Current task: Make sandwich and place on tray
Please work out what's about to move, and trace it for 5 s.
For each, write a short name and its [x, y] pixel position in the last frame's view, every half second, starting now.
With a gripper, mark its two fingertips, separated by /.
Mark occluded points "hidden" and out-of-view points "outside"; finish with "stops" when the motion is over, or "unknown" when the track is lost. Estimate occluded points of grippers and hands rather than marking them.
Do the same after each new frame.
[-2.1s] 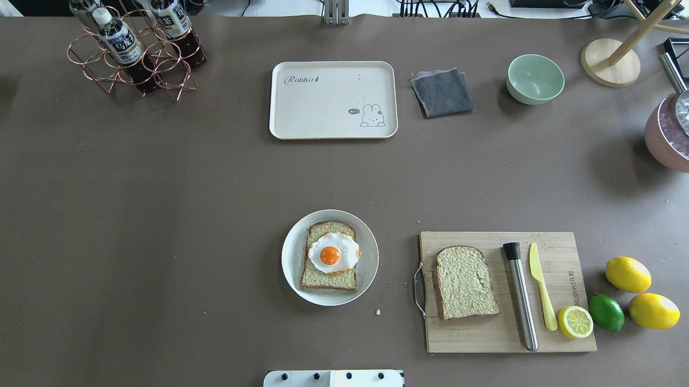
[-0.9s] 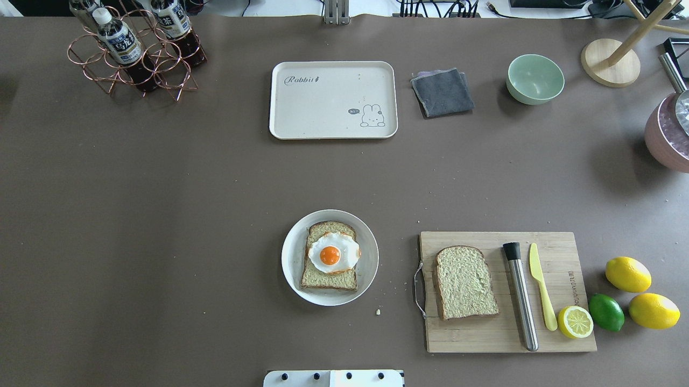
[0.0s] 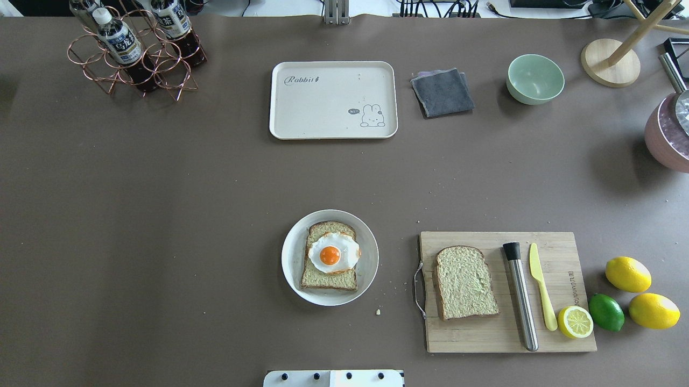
robot's right gripper: outside [642, 205]/[676, 202] [534, 224]/[571, 226] [489, 251]/[527, 248] [474, 268]/[512, 265] [473, 275]/[503, 273] [483, 278]/[490, 277] [481, 277]/[491, 276] [480, 276]/[495, 275] [481, 276]/[492, 275] [483, 274]/[484, 274]

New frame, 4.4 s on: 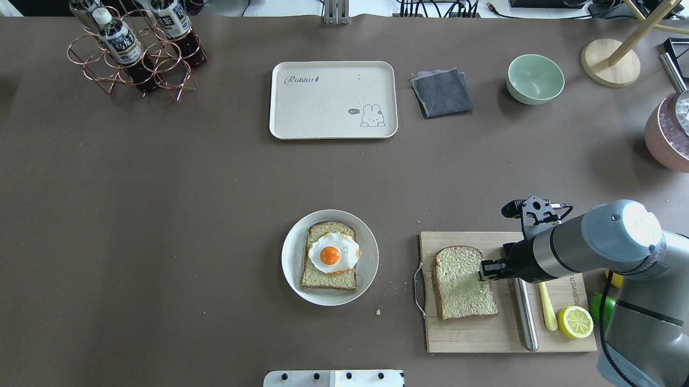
plain bread slice: [465, 283] [464, 282] [462, 281] [435, 251] [403, 243] [369, 243] [331, 254] [326, 255] stops
robot's right gripper: [481, 276]/[493, 275] [483, 275]/[484, 275] [486, 258]/[487, 258] [459, 235]/[460, 235] [405, 227]/[406, 227] [362, 241]/[363, 241] [353, 245]/[354, 245] [350, 248]/[351, 248] [347, 250]/[348, 251] [346, 251]/[348, 252] [341, 245]/[362, 253]

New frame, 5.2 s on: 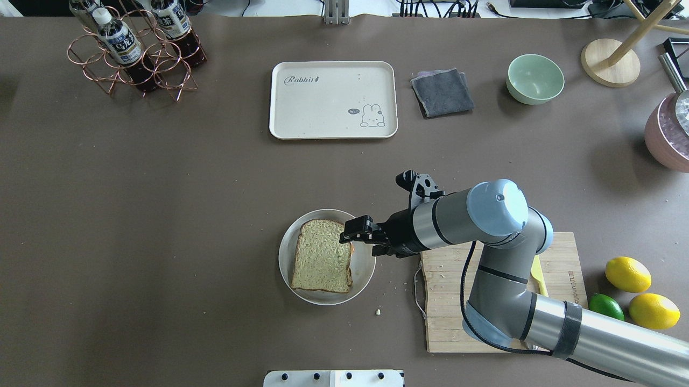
robot's left gripper: outside outside/[18, 177] [94, 204]/[132, 193] [170, 229]/[206, 221] [217, 238]/[248, 232] [230, 241]/[257, 237] [237, 242]/[265, 238] [254, 255]/[283, 251] [265, 254]/[290, 251] [270, 257]/[292, 255] [278, 262]/[290, 261]
robot's right gripper: [346, 236]/[375, 248] [394, 206]/[425, 222] [471, 193]/[500, 207] [561, 202]/[589, 211] [633, 227]/[661, 231] [678, 241]/outside outside outside outside stops

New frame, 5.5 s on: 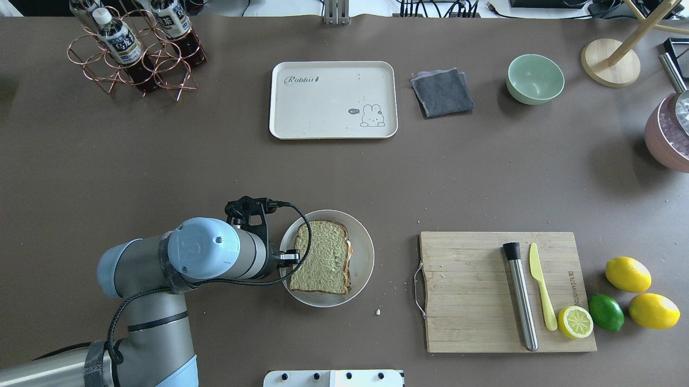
plain bread slice: [320, 258] [325, 257] [327, 229] [329, 190] [332, 112] [332, 88] [334, 87] [337, 91] stops
round white plate: [326, 259] [331, 257] [331, 231] [332, 193] [335, 116] [334, 91] stops
bread slice: [323, 259] [327, 258] [329, 231] [331, 193] [334, 115] [333, 91] stops
fried egg: [326, 255] [331, 257] hidden hidden hidden hidden hidden hidden hidden [337, 91] [337, 91]
robot's left gripper: [282, 263]/[286, 263] [286, 261]/[288, 261] [285, 237]/[286, 237] [290, 190]/[292, 189] [291, 122]/[292, 122] [293, 99]/[294, 99] [296, 98]/[298, 98] [300, 102]/[301, 102] [288, 99]/[296, 97] [236, 101]/[258, 94] [86, 104]/[115, 109]

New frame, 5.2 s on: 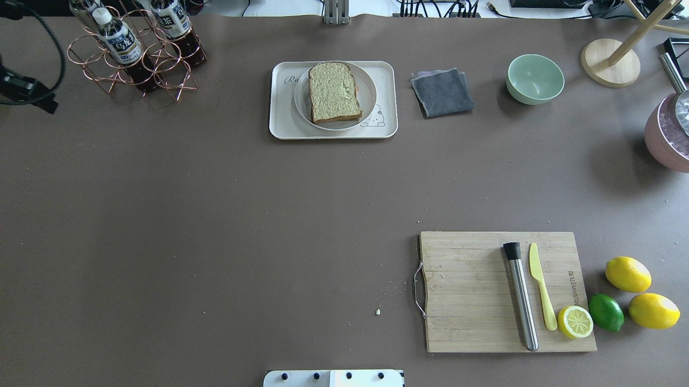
robot's left gripper: [17, 99]/[47, 110] outside outside outside outside outside outside outside stops

